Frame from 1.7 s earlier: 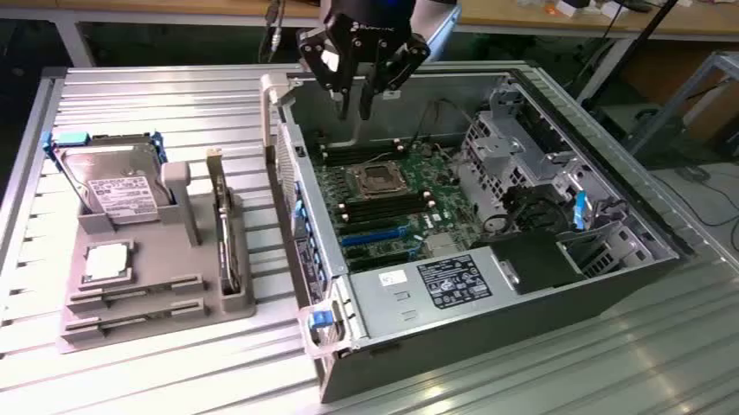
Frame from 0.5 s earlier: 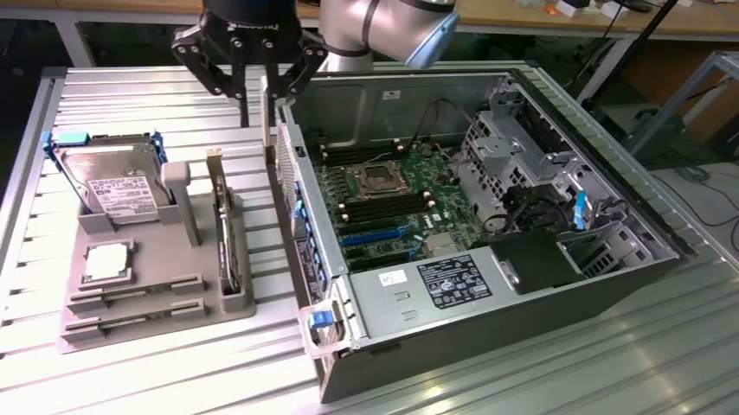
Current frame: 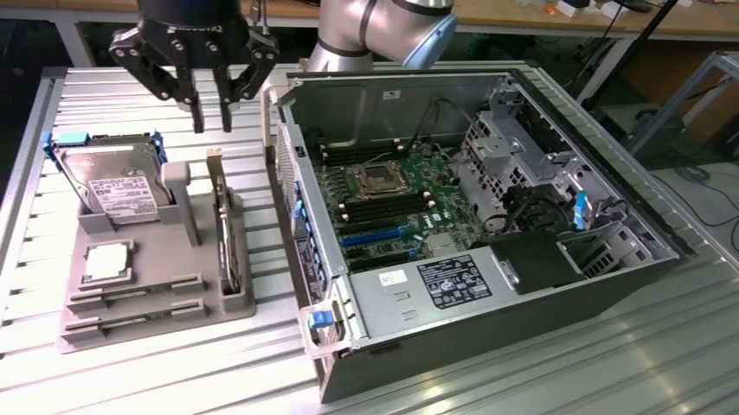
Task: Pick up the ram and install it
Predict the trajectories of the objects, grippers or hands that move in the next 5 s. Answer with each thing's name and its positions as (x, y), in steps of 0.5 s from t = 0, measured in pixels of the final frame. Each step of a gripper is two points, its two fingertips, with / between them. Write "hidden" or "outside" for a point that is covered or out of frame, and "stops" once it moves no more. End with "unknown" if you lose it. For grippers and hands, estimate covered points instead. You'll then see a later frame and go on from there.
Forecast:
gripper: (227, 127)/(203, 128) (207, 139)/(182, 140) (174, 155)/(148, 156) (135, 165)/(107, 167) (134, 165)/(106, 167) (134, 165)/(106, 167) (134, 165)/(106, 167) (134, 166)/(106, 172) (135, 174)/(109, 182) (137, 183)/(113, 195) (139, 195)/(119, 209)

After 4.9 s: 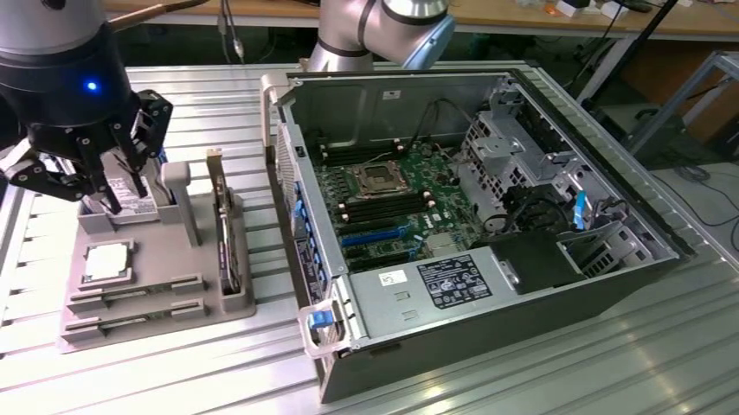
gripper: (139, 193)/(118, 206) (140, 202)/(122, 217) (141, 211)/(127, 228) (141, 218)/(131, 235) (142, 225)/(135, 243) (141, 231)/(138, 248) (139, 242)/(136, 260) (132, 268)/(128, 287) (130, 289)/(126, 309) (132, 296)/(130, 316) (135, 304)/(134, 323)

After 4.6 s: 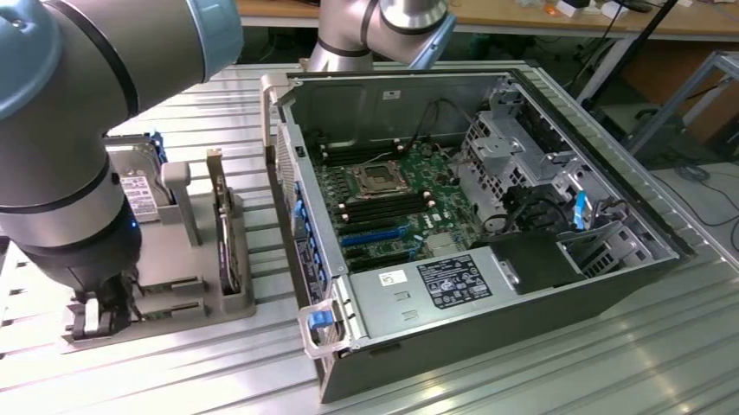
green RAM stick: (135, 317) (135, 317) (135, 317) (135, 317) (135, 317) (135, 317) (135, 317) (135, 317) (134, 317) (132, 315) (119, 303)
gripper: (133, 297)/(130, 317) (135, 304)/(134, 324) (135, 304)/(134, 323) (138, 307)/(137, 326) (140, 307)/(139, 327) (142, 310)/(142, 329) (143, 309)/(142, 328) (143, 315)/(143, 322) (143, 317)/(143, 320) (140, 313)/(140, 317) (132, 302)/(132, 305)

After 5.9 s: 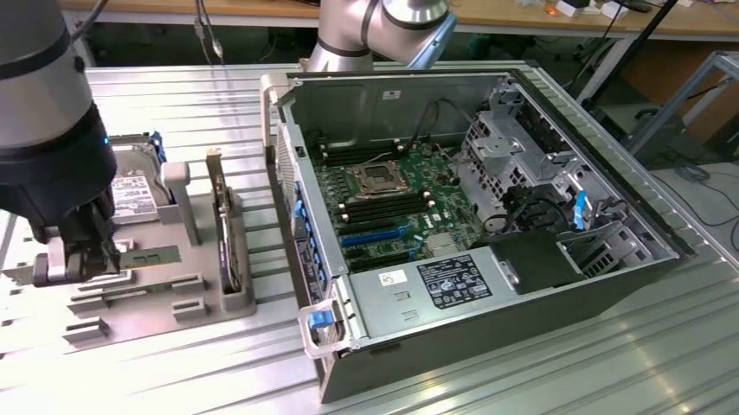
green RAM stick: (92, 266) (98, 256) (104, 246) (110, 236) (135, 228) (177, 218) (214, 204) (247, 189) (276, 173) (306, 158) (338, 148)
gripper: (108, 265)/(107, 269) (105, 251)/(105, 255) (108, 242)/(107, 246) (126, 232)/(126, 236) (139, 229)/(139, 233) (188, 215)/(188, 219) (215, 201)/(216, 205) (254, 195)/(255, 198) (284, 178)/(285, 182) (305, 162)/(306, 165) (339, 151)/(340, 154)

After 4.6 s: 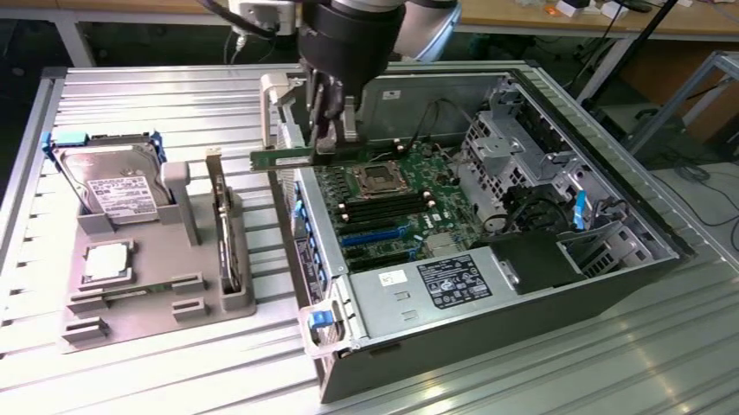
green RAM stick: (314, 156) (344, 147) (370, 138) (393, 129) (395, 128) (395, 128) (394, 131) (393, 135) (391, 142) (389, 148) (389, 153)
gripper: (312, 159)/(313, 162) (342, 150)/(343, 153) (368, 141)/(369, 144) (396, 130)/(397, 133) (397, 129)/(399, 132) (397, 129)/(399, 132) (397, 131)/(398, 134) (395, 137)/(396, 140) (393, 144)/(394, 146) (392, 149)/(393, 151) (391, 154)/(392, 156)

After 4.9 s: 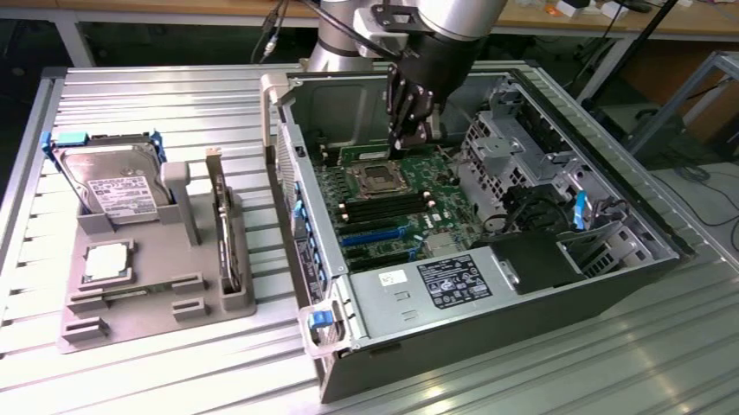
green RAM stick: (388, 151) (394, 160) (401, 167) (409, 174) (404, 182) (398, 189) (393, 194) (393, 198) stops
gripper: (391, 153)/(392, 155) (389, 162)/(390, 165) (404, 168)/(405, 171) (408, 175)/(409, 178) (402, 183)/(403, 185) (398, 189)/(399, 191) (393, 191)/(394, 194) (393, 194)/(394, 196) stops

